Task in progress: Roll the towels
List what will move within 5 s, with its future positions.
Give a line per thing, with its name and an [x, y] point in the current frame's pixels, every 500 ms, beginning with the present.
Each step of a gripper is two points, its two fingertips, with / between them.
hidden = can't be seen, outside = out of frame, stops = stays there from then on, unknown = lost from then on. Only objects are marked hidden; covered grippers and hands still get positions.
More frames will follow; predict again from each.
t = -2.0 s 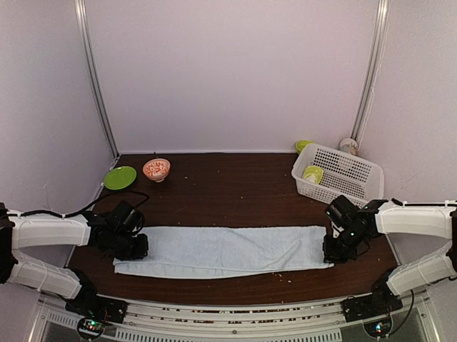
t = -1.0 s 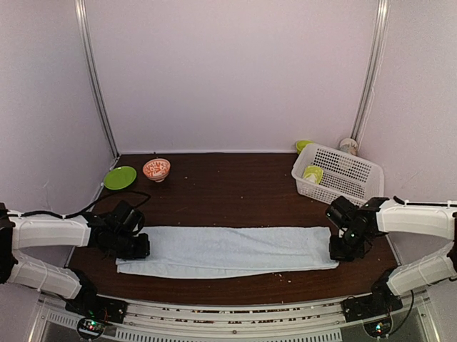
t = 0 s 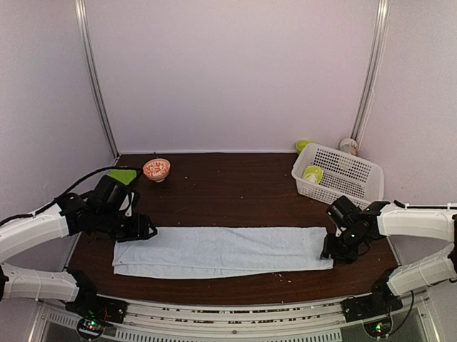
light blue towel: [223, 252] [226, 252] [253, 245] [257, 244] [233, 246] [221, 249] [215, 251] [213, 251] [211, 252] stops
robot's left gripper: [139, 234]/[156, 232] [140, 232]/[156, 230] [153, 236]/[169, 233] [172, 227]/[188, 225] [147, 229]/[163, 226] [132, 234]/[149, 230] [129, 238]/[146, 235] [128, 239]/[145, 235] [150, 249]/[165, 247] [176, 257]/[187, 258] [174, 262]/[175, 262]
robot's right gripper: [321, 257]/[334, 261] [328, 258]/[328, 258] [350, 204]/[350, 204] [339, 190]/[340, 190] [261, 202]/[262, 202] [202, 223]/[202, 223] [189, 232]/[190, 232] [164, 247]/[180, 242] [236, 239]/[249, 236] [257, 264]/[267, 261] [261, 232]/[274, 230]

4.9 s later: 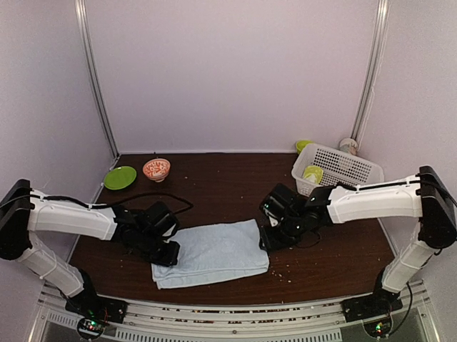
light blue towel: [211, 254] [205, 257] [205, 257] [206, 256] [206, 256] [206, 256] [210, 256] [221, 253] [233, 251] [239, 250] [239, 250]
robot's left gripper: [175, 262]/[176, 262] [169, 265]/[170, 265] [158, 262]/[175, 267] [161, 231]/[177, 234] [143, 235]/[162, 232] [151, 243]/[168, 239] [154, 249]/[166, 245] [176, 246]/[182, 245] [194, 233]/[206, 232] [156, 230]/[177, 226] [127, 244]/[147, 237]
robot's right gripper: [261, 246]/[274, 243] [247, 221]/[258, 219] [251, 225]/[259, 224] [254, 223]/[266, 221] [248, 246]/[259, 243] [246, 239]/[257, 237] [245, 238]/[256, 236] [264, 243]/[274, 243] [283, 237]/[295, 238] [223, 237]/[235, 231] [188, 271]/[197, 259]

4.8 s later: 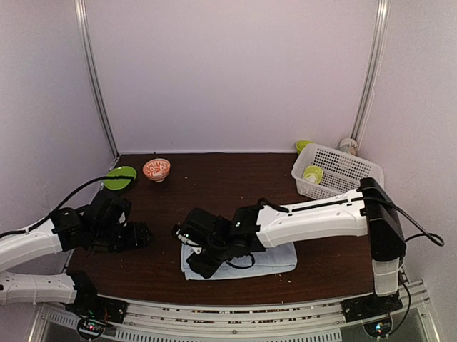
robot's left gripper: [134, 242]/[154, 237] [125, 247]/[145, 241] [124, 252]/[144, 246] [126, 253]/[146, 247] [144, 254]/[163, 248] [165, 245]/[182, 238] [174, 244]/[187, 238] [167, 247]/[181, 242] [176, 244]/[182, 242] [182, 243]/[182, 243] [183, 242]/[184, 242]
robot's right gripper: [193, 267]/[203, 257] [186, 269]/[194, 257] [189, 272]/[195, 262] [193, 267]/[194, 266] [195, 260]/[195, 260] [198, 262]/[198, 262] [198, 263]/[198, 263] [197, 263]/[197, 263] [197, 264]/[197, 264] [197, 268]/[197, 268] [196, 268]/[196, 268]

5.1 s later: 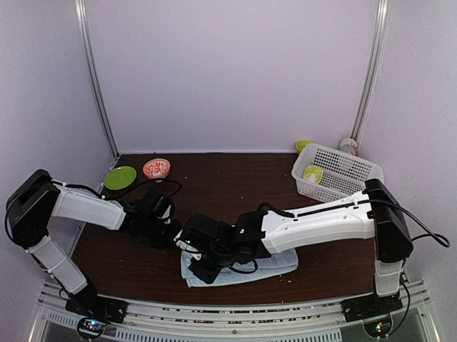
light blue towel: [239, 254] [238, 256] [238, 257] [238, 257] [238, 256] [236, 252] [234, 251] [233, 251] [239, 251] [249, 247] [246, 250]
robot's left gripper: [184, 242]/[184, 242] [183, 243]/[183, 242] [163, 238]/[175, 235] [192, 236]/[197, 236] [191, 246]/[192, 246] [191, 241]/[195, 240] [181, 234]/[196, 233] [183, 233]/[197, 233] [184, 241]/[195, 242] [197, 247]/[206, 248] [200, 247]/[209, 248]
robot's right gripper: [195, 268]/[195, 268] [199, 285]/[200, 282] [210, 268]/[219, 257] [253, 238]/[261, 235] [274, 260]/[280, 257] [281, 263]/[292, 260] [284, 239]/[297, 240] [281, 249]/[290, 251] [291, 251]/[291, 251] [295, 229]/[295, 229] [274, 243]/[275, 243]

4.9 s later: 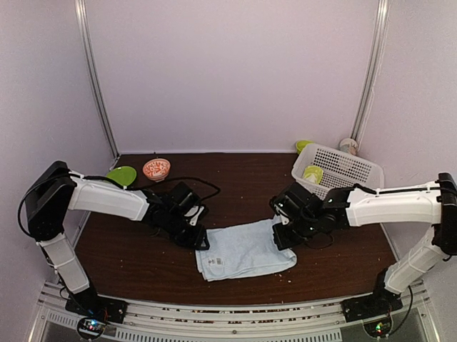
robot's left gripper: [200, 247]/[209, 248] [202, 247]/[210, 248] [200, 249]/[210, 250] [199, 238]/[212, 241] [243, 203]/[258, 204] [257, 211]/[271, 210] [262, 221]/[269, 220] [254, 231]/[255, 231] [243, 224]/[260, 224] [219, 223]/[236, 225] [200, 240]/[212, 243]
robot's right gripper: [276, 240]/[276, 240] [264, 249]/[264, 249] [255, 249]/[268, 246] [276, 232]/[283, 232] [276, 250]/[282, 250] [277, 254]/[283, 254] [274, 261]/[281, 259] [277, 272]/[284, 269] [275, 248]/[289, 246] [276, 242]/[288, 245] [276, 248]/[278, 249]

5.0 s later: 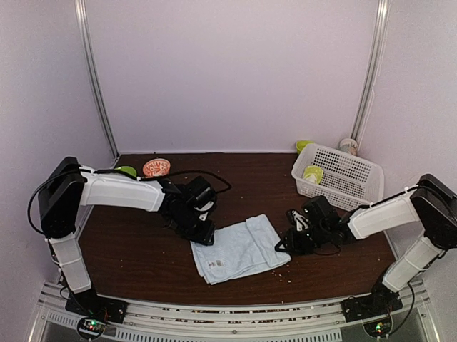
light blue towel: [241, 250] [241, 248] [240, 249] [237, 253] [234, 254] stops
robot's left gripper: [200, 240]/[212, 243] [203, 242]/[214, 245] [205, 244]/[216, 246] [208, 245]/[217, 247] [209, 245]/[218, 247] [201, 244]/[211, 246] [221, 225]/[230, 225] [228, 231]/[235, 230] [227, 236]/[227, 236] stops
robot's right gripper: [276, 248]/[278, 249] [277, 237]/[278, 237] [274, 239]/[275, 239] [261, 245]/[262, 244] [239, 258]/[246, 253] [230, 268]/[243, 262] [228, 266]/[242, 261] [229, 266]/[242, 260] [237, 260]/[246, 256] [243, 269]/[257, 263] [251, 247]/[264, 248]

